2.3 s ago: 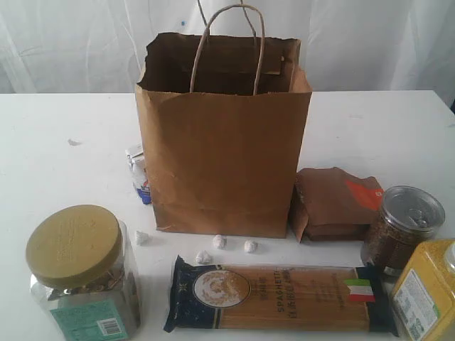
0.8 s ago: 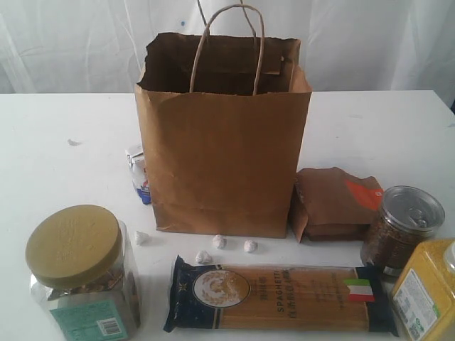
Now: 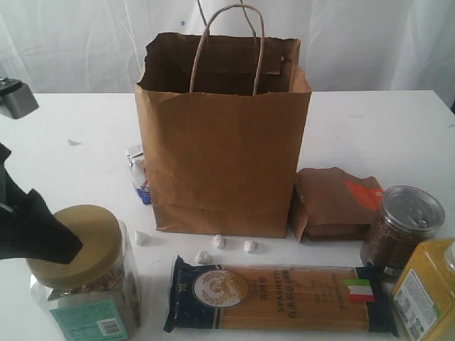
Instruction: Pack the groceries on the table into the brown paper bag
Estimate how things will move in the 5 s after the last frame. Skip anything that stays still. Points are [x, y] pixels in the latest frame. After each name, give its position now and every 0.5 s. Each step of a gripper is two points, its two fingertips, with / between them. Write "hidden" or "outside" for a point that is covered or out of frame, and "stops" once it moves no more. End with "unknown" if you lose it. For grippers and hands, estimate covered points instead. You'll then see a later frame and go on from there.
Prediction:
clear nut jar with gold lid: [85, 276] [85, 276] [85, 276] [85, 276] [85, 276] [84, 277] [71, 289] [67, 291] stops
left gripper: [77, 254]/[50, 231] [75, 241]/[47, 220] [78, 236]/[46, 215] [83, 234]/[47, 214] [87, 239]/[49, 218] [90, 253]/[46, 229] [95, 276]/[44, 238] [73, 281]/[29, 242] [76, 285]/[30, 241] [65, 279]/[18, 240] [70, 280]/[22, 240]

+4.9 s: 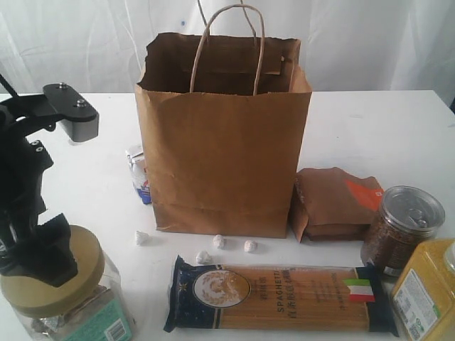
left gripper: [68, 280]/[21, 240] [79, 281]/[27, 241] [77, 288]/[26, 245] [61, 278]/[12, 237] [66, 283]/[18, 240] [77, 295]/[31, 247] [83, 289]/[38, 243] [84, 267]/[39, 229] [78, 299]/[34, 249] [75, 300]/[33, 250] [84, 301]/[39, 250]

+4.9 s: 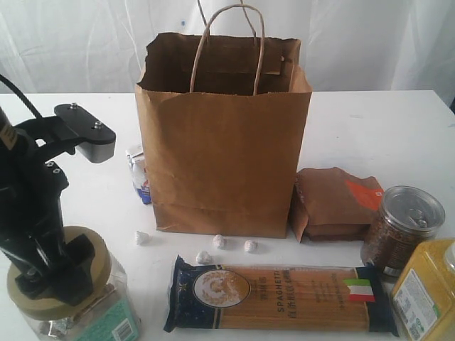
clear nut jar with gold lid: [73, 289] [71, 289] [60, 275] [68, 172] [80, 48] [126, 24] [166, 16] [187, 30] [191, 40] [211, 40] [231, 39]
brown paper bag: [223, 134] [223, 134] [223, 134] [223, 134] [223, 134] [223, 134] [223, 134] [221, 136] [214, 138] [217, 138] [220, 139]
left gripper: [84, 300]/[39, 250] [87, 306]/[39, 252] [79, 284]/[29, 233] outside outside outside outside outside outside outside outside

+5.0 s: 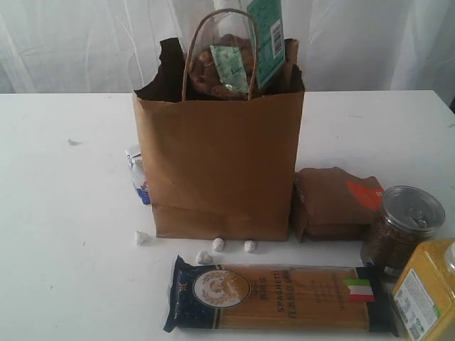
clear nut jar with gold lid: [231, 39] [228, 57] [224, 84] [216, 109] [208, 123] [208, 125] [208, 132] [209, 132] [210, 134] [216, 126] [226, 119]
brown paper bag: [220, 139] [222, 140] [223, 140] [219, 142] [213, 144] stops
small white candy: [218, 245] [218, 245] [218, 246] [217, 249] [214, 253] stops
small white candy: [250, 247] [250, 247] [250, 247] [249, 251] [247, 258] stops
left gripper: outside outside [255, 49]/[189, 34] [244, 78]/[179, 62] [233, 95]/[172, 77] [239, 96]/[172, 81] [238, 104]/[173, 89] [239, 105]/[174, 90] [242, 105]/[177, 91] [246, 94]/[182, 80] [256, 88]/[191, 73]

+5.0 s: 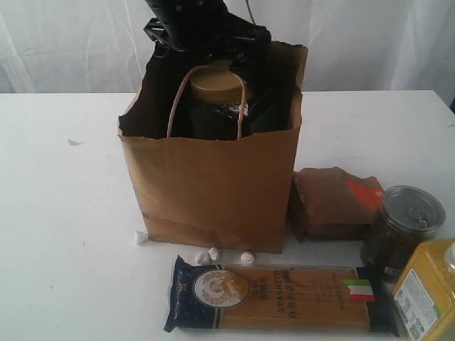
left gripper: [256, 88]/[191, 73] [256, 88]/[191, 73] [260, 90]/[195, 74] [258, 92]/[198, 72] [253, 94]/[201, 68] [250, 96]/[203, 66] [247, 96]/[201, 65] [243, 85]/[197, 51] outside outside outside
right gripper: outside outside outside outside outside [265, 38]/[270, 45] [253, 34]/[258, 41] [252, 38]/[258, 45] [266, 41]/[273, 51] [287, 39]/[293, 51] [324, 61]/[330, 75]

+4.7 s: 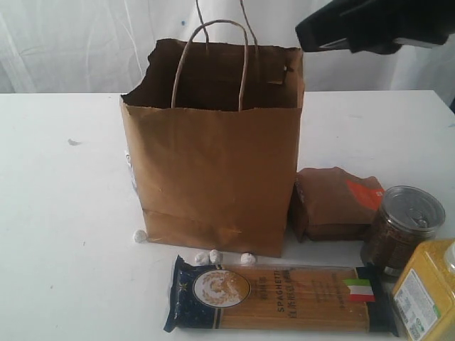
right gripper: [298, 34]/[304, 48] [341, 78]/[348, 94] [357, 183]/[363, 196] [370, 267]/[375, 278] outside [423, 241]/[428, 254] [415, 238]/[420, 251] [413, 248]/[418, 261] [406, 248]/[410, 261] [399, 247]/[403, 261] [398, 247]/[402, 260]

